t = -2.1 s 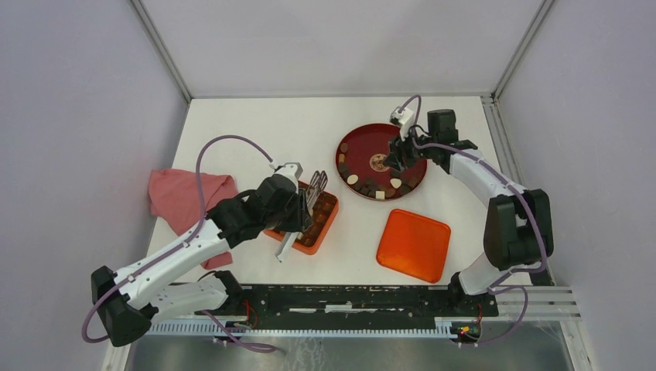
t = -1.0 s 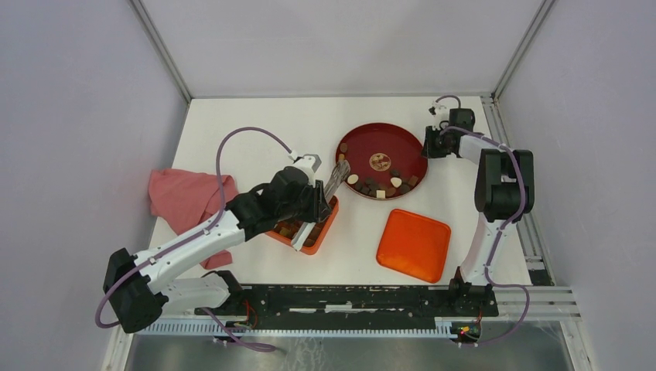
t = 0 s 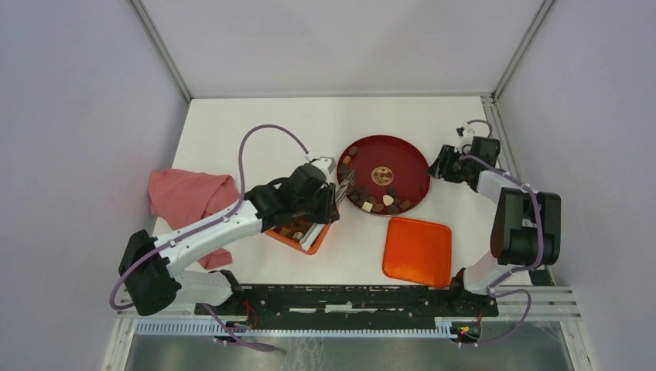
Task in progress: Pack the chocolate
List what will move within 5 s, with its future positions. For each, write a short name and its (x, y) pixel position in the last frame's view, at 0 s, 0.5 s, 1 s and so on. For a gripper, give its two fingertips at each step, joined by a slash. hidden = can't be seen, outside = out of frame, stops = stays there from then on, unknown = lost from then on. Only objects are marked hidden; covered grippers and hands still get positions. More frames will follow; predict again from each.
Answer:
metal tongs: (328, 210) (334, 204) (344, 196) (344, 194) (343, 195) (343, 194) (344, 193) (347, 189) (345, 188) (321, 203) (306, 215)
dark chocolate piece: (363, 191) (363, 191) (363, 191) (363, 191) (363, 191) (363, 191) (363, 191) hidden hidden hidden (325, 186)
robot's left gripper: (331, 215)/(338, 216) (330, 210)/(337, 213) (339, 199)/(349, 203) (337, 202)/(347, 207) (335, 205)/(347, 210) (337, 205)/(348, 211) (337, 204)/(346, 209) (339, 201)/(348, 205) (342, 196)/(351, 200) (316, 204)/(326, 206) (303, 220)/(313, 222)
robot's right gripper: (428, 171)/(438, 173) (416, 155)/(429, 142) (410, 161)/(420, 148) (411, 165)/(421, 152) stops

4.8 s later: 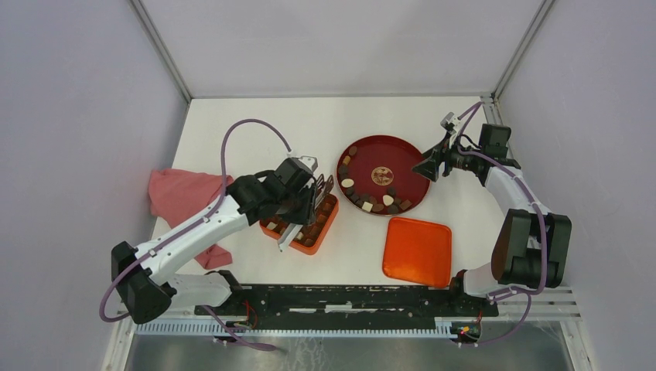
metal tongs: (305, 213) (306, 217) (307, 221) (308, 222) (309, 221) (348, 209) (368, 208) stops
dark chocolate piece: (325, 183) (326, 190) (328, 196) (329, 200) (329, 202) hidden hidden hidden hidden hidden hidden
robot's left gripper: (304, 217)/(314, 219) (301, 226)/(311, 228) (303, 230)/(313, 232) (304, 229)/(315, 231) (303, 229)/(315, 231) (334, 214)/(343, 216) (368, 221)/(377, 225) (364, 217)/(374, 223) stops

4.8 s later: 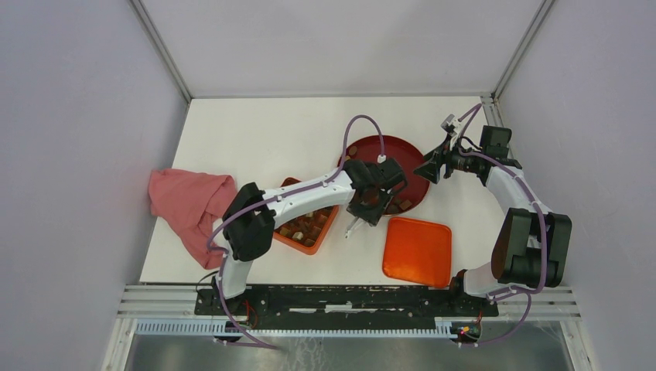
metal tongs: (372, 207) (372, 205) (371, 203) (366, 201) (333, 201) (293, 189) (274, 193) (262, 198) (259, 202) stops
orange chocolate box: (299, 216) (299, 216) (299, 216) (299, 216) (299, 216) (299, 216) (299, 216) (299, 216) (299, 216) (299, 200) (297, 174)
white chocolate piece: hidden hidden hidden hidden (358, 172) (313, 150) (288, 153) (274, 156) (272, 160) stops
dark chocolate piece: hidden hidden hidden (329, 203) hidden (329, 203) (329, 203) (329, 203) (329, 203) (326, 185) (324, 161)
robot's left gripper: (360, 217)/(372, 224) (360, 218)/(371, 224) (362, 216)/(372, 221) (361, 208)/(371, 213) (327, 207)/(337, 212) (290, 192)/(301, 195) (266, 194)/(279, 195) (259, 202)/(271, 202) (258, 205)/(270, 206) stops
robot's right gripper: (413, 170)/(422, 158) (413, 170)/(422, 158) (413, 170)/(422, 158) (413, 170)/(422, 158) (411, 172)/(420, 155) (374, 200)/(369, 174) (326, 203)/(329, 187) (313, 192)/(318, 179) (318, 191)/(318, 191) (312, 172)/(312, 172) (309, 142)/(309, 142)

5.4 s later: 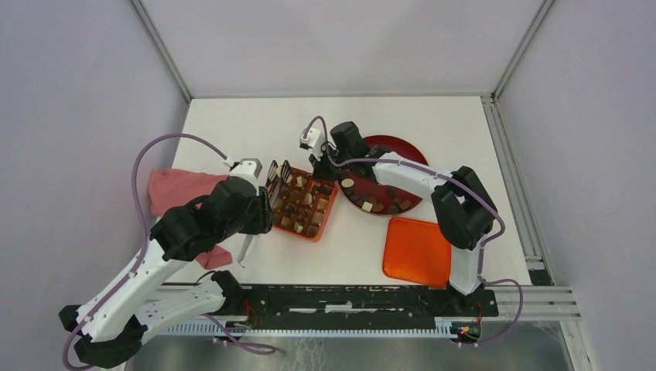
metal tongs: (262, 213) (279, 224) (288, 232) (292, 233) (294, 230) (294, 229) (294, 227) (328, 208) (375, 207) stops
orange chocolate box: (301, 204) (293, 214) stops
white chocolate piece: (279, 172) (297, 192) (306, 203) (308, 209) (311, 208) (312, 210) (314, 214) hidden (314, 214) stops
dark chocolate piece: (328, 188) (321, 198) (320, 199) (320, 199) (320, 199) (320, 199) (320, 199) hidden hidden hidden hidden
robot's left gripper: (264, 216)/(275, 217) (279, 229)/(290, 230) (286, 234)/(297, 234) (290, 238)/(300, 239) (292, 236)/(303, 237) (292, 236)/(303, 237) (292, 233)/(303, 234) (331, 215)/(339, 216) (371, 213)/(381, 216) stops
robot's right gripper: (313, 175)/(313, 175) (305, 186)/(306, 183) (326, 160)/(333, 149) (364, 162)/(374, 148) (369, 161)/(378, 148) (370, 161)/(379, 147) (372, 161)/(381, 146) (402, 148)/(414, 134) (417, 151)/(430, 139) stops

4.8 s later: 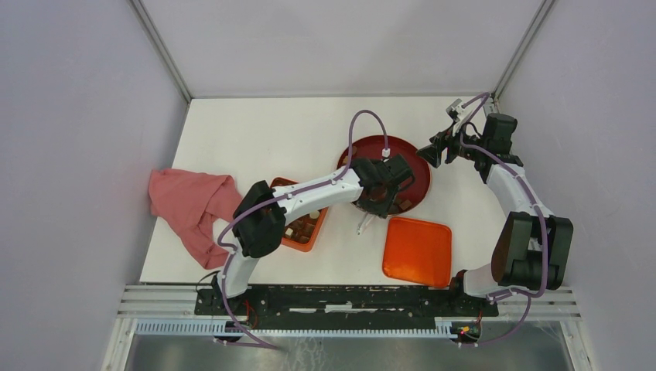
metal tongs: (379, 205) (378, 211) (378, 210) (376, 203) (373, 197) (363, 199) (334, 211) (303, 227) (289, 240) (286, 243) (286, 245)
robot's left gripper: (370, 211)/(381, 216) (370, 215)/(381, 220) (369, 215)/(379, 221) (365, 209)/(375, 214) (364, 203)/(374, 207) (359, 201)/(369, 205) (335, 208)/(346, 212) (296, 232)/(307, 235) (283, 246)/(294, 249) (283, 251)/(294, 253) (282, 253)/(293, 256)

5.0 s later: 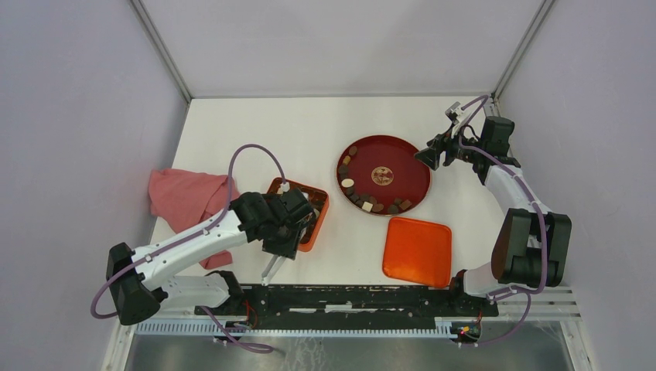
metal tongs: (286, 245) (286, 245) (293, 235) (325, 213) (333, 208) (340, 204) stops
robot's left gripper: (282, 253)/(293, 256) (281, 253)/(294, 256) (290, 242)/(299, 244) (323, 218)/(331, 221) (338, 203)/(346, 206) (339, 211)/(348, 215) (339, 210)/(348, 215) (338, 213)/(347, 217) stops

